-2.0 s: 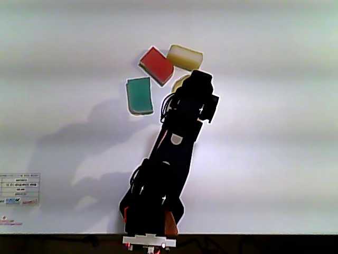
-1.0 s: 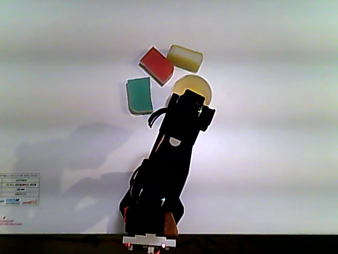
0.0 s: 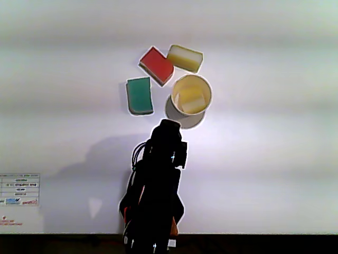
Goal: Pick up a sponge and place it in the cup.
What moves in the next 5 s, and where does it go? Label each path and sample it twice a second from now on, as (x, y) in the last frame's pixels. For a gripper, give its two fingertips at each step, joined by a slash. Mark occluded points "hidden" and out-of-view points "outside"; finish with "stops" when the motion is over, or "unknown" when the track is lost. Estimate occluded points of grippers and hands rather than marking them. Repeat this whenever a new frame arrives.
black robot gripper: (166, 127)/(172, 128) (162, 120)/(167, 120) (160, 119)/(164, 120) stops

